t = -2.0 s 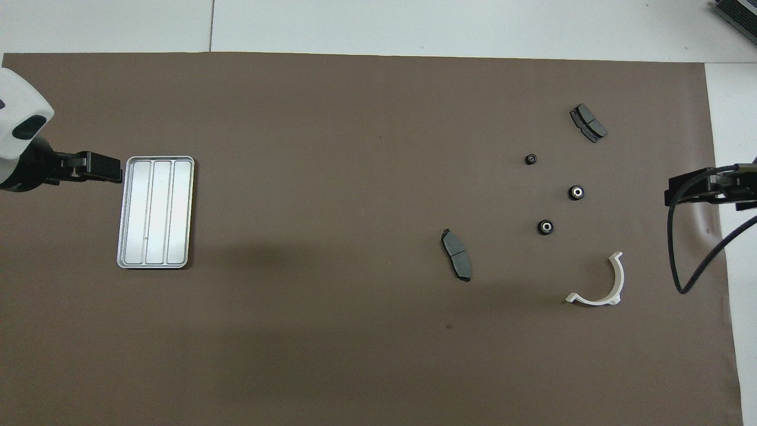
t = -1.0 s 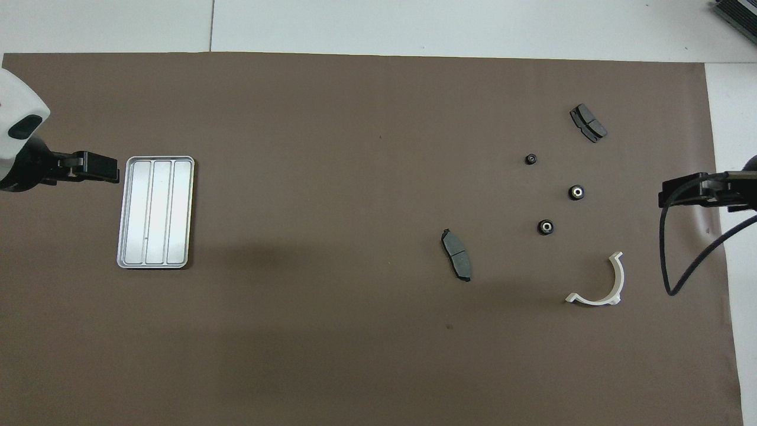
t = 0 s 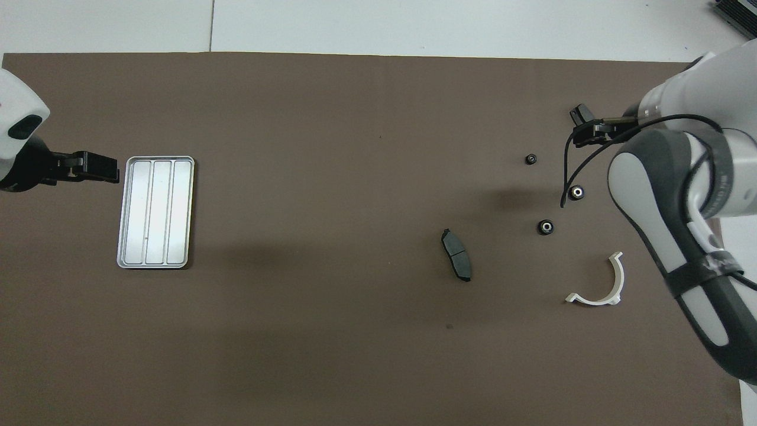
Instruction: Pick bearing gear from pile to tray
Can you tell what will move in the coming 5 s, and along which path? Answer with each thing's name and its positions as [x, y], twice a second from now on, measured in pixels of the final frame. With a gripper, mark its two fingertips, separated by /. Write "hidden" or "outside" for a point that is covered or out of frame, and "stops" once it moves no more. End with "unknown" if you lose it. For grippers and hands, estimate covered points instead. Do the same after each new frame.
small black bearing gear: [531, 159] [531, 159] hidden hidden hidden hidden hidden hidden hidden hidden [347, 212]
robot's left gripper: [111, 174]/[51, 177] [111, 174]/[51, 177] [111, 174]/[51, 177] [111, 174]/[51, 177] [111, 174]/[51, 177] [111, 174]/[51, 177] [112, 174]/[52, 177] [113, 176]/[53, 178] [115, 179]/[55, 181] [139, 178]/[81, 183] [236, 165]/[185, 173]
robot's right gripper: [628, 141]/[578, 141] [562, 142]/[521, 145] [550, 157]/[511, 160] [547, 161]/[518, 163] [543, 161]/[522, 163] [538, 162]/[528, 162] [515, 153]/[504, 152] [408, 186]/[397, 182] [355, 220]/[345, 217] [358, 218]/[337, 210] [392, 204]/[352, 193]

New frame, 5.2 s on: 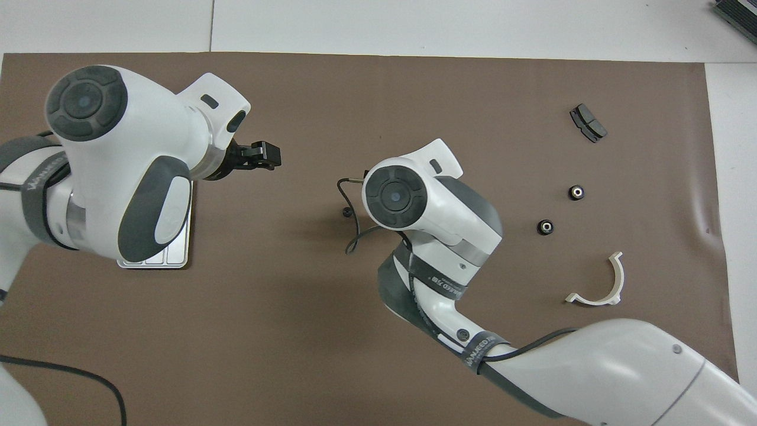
small black bearing gear: [347, 212] [347, 212] hidden hidden hidden hidden hidden hidden hidden [169, 201] [169, 202]
robot's left gripper: [269, 162]/[218, 168] [346, 163]/[301, 166] [370, 193]/[329, 193] [367, 209]/[334, 209] [364, 207]/[336, 207] [359, 209]/[340, 209] [354, 210]/[344, 210] [332, 193]/[321, 194] [193, 169]/[182, 169] [170, 198]/[159, 198] [185, 184]/[145, 185]
robot's right gripper: [428, 186]/[384, 177] [542, 157]/[495, 157] [596, 162]/[555, 172] [596, 182]/[558, 194] [597, 190]/[564, 203] [589, 193]/[570, 200] [584, 191]/[571, 195] [572, 174]/[558, 176] [483, 178]/[467, 175] [400, 205]/[385, 200] [367, 214]/[354, 208]

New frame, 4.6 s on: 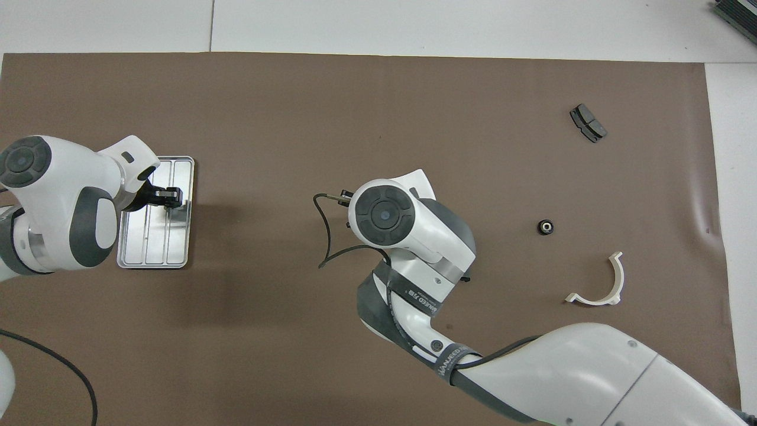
robot's left gripper: [175, 199]/[156, 199] [196, 176]/[157, 178] [257, 157]/[219, 164] [339, 162]/[303, 165] [369, 184]/[336, 183] [369, 202]/[339, 200] [368, 206]/[344, 204] [361, 207]/[347, 206] [326, 182]/[311, 183] [218, 166]/[202, 166] [150, 202]/[135, 199]
robot's right gripper: [384, 208]/[370, 203] [365, 212]/[351, 206] [382, 211]/[346, 198] [464, 181]/[419, 178] [558, 181]/[513, 192] [563, 204]/[529, 223] [560, 216]/[529, 236] [554, 222]/[533, 235] [551, 224]/[539, 231] [552, 213]/[538, 216] [497, 190]/[481, 188]

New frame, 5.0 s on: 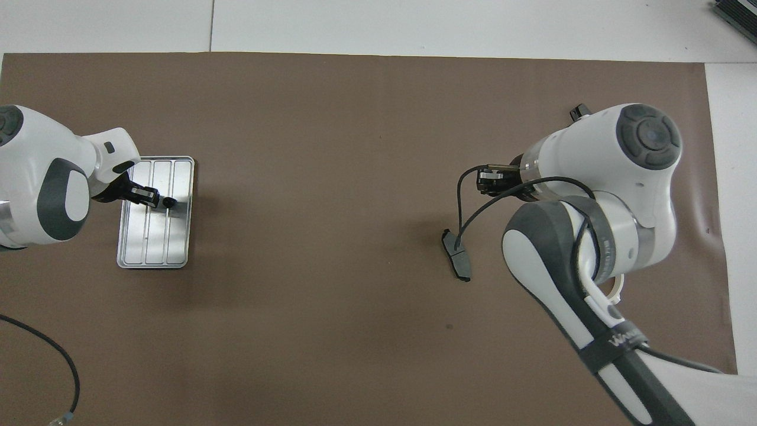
robot's left gripper: [151, 201]/[136, 198] [148, 213]/[126, 208] [186, 185]/[148, 182] [274, 179]/[237, 181] [350, 188]/[317, 190] [374, 200]/[343, 200] [379, 209]/[350, 208] [383, 213]/[355, 211] [379, 215]/[358, 214] [360, 205]/[344, 205] [240, 165]/[223, 166]
robot's right gripper: [500, 190]/[484, 188] [405, 204]/[389, 198] [375, 216]/[361, 211] [398, 204]/[360, 191] [498, 150]/[451, 144] [610, 142]/[556, 136] [714, 179]/[651, 173] [726, 199]/[661, 194] stops

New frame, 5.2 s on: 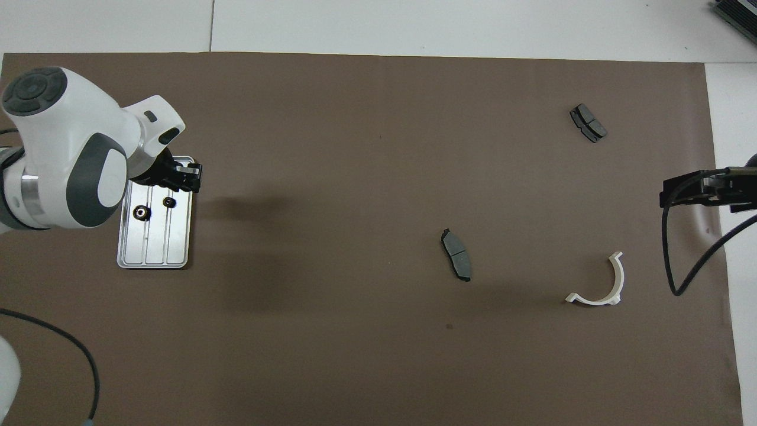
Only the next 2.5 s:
robot's left gripper: [195, 184]/[178, 184] [170, 241]/[154, 239] [175, 244]/[159, 242] [172, 223]/[132, 217] [101, 190]/[47, 184] [40, 198]/outside

